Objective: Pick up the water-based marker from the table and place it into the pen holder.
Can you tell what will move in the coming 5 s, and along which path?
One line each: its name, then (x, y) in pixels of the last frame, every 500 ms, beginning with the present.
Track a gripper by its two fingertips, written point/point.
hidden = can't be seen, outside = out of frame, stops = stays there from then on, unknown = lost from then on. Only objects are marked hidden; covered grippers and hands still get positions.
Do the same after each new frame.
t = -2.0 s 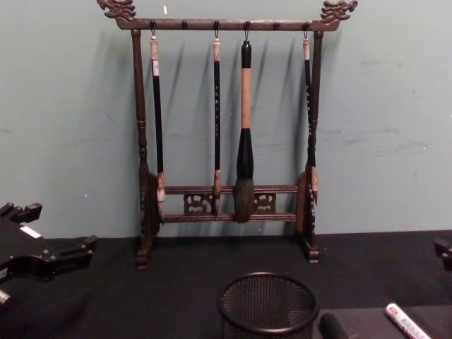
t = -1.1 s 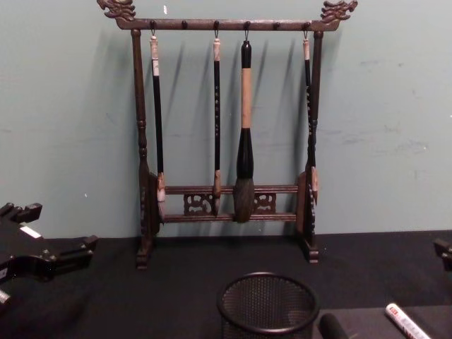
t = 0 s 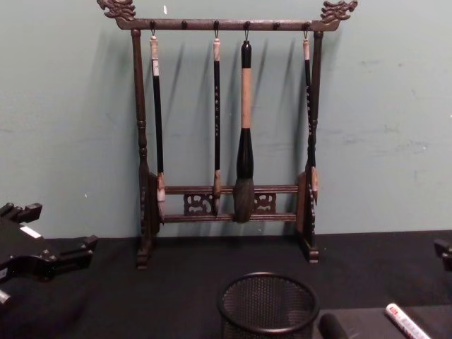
right gripper: (436, 246)/(451, 226) (426, 253)/(451, 232) (398, 296)/(441, 270) (390, 319)/(438, 292) (387, 334)/(437, 308) (385, 337)/(434, 311) (382, 338)/(431, 315) (381, 338)/(430, 315) (381, 338)/(430, 314) (382, 338)/(430, 317) (386, 338)/(426, 320)

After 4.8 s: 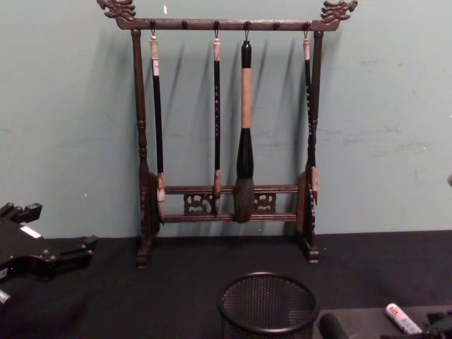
white marker with red label: (417, 332) (417, 332) (412, 334) (414, 303) (386, 230) (328, 213) (273, 216) (258, 232) (247, 248) (249, 269) (250, 290)
right gripper: (383, 338)/(430, 319) (391, 338)/(420, 323) (400, 334)/(415, 326) (396, 294)/(408, 288) (363, 209)/(377, 202) (304, 188)/(320, 180) (250, 188)/(267, 181) (235, 205)/(252, 198) (222, 219)/(241, 211) (213, 221)/(248, 210) (205, 222)/(254, 209)

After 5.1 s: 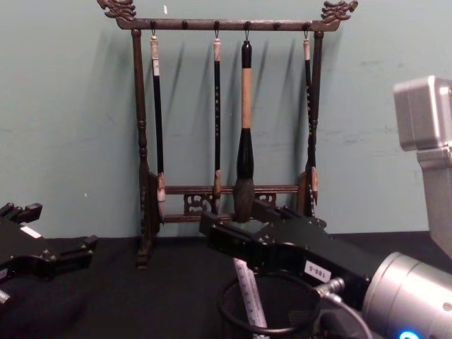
right gripper: (203, 222)/(256, 208) (283, 196)/(339, 185) (336, 217)/(392, 203) (335, 292)/(389, 269) (320, 320)/(372, 292) (314, 334)/(364, 305) (316, 338)/(364, 314) (316, 338)/(362, 319) (315, 338)/(362, 318) (316, 338)/(359, 319) (320, 338)/(349, 322)

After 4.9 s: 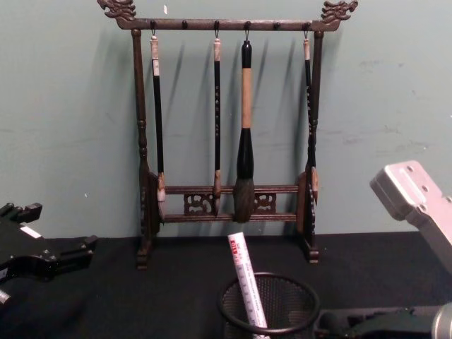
black and silver marker: (340, 337) (338, 337) (346, 285) (354, 233) (329, 220) (298, 235) (282, 247) (273, 251) (266, 250) (262, 251) (259, 255)
right gripper: (319, 338)/(350, 321) (327, 335)/(345, 326) (328, 267)/(347, 258) (329, 200)/(349, 191) (299, 177)/(321, 169) (267, 189)/(290, 181) (252, 202)/(273, 192) (241, 208)/(262, 199) (235, 209)/(256, 199) (231, 210)/(252, 200) (228, 214)/(249, 204)

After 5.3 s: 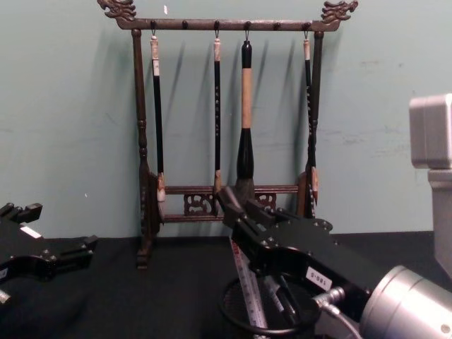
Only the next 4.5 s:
black and silver marker: (258, 256) (288, 302) (285, 302) stops
right gripper: (227, 216)/(249, 207) (217, 214)/(255, 206) (230, 181)/(279, 174) (242, 148)/(302, 143) (350, 173)/(409, 162) (376, 252)/(434, 230) stops

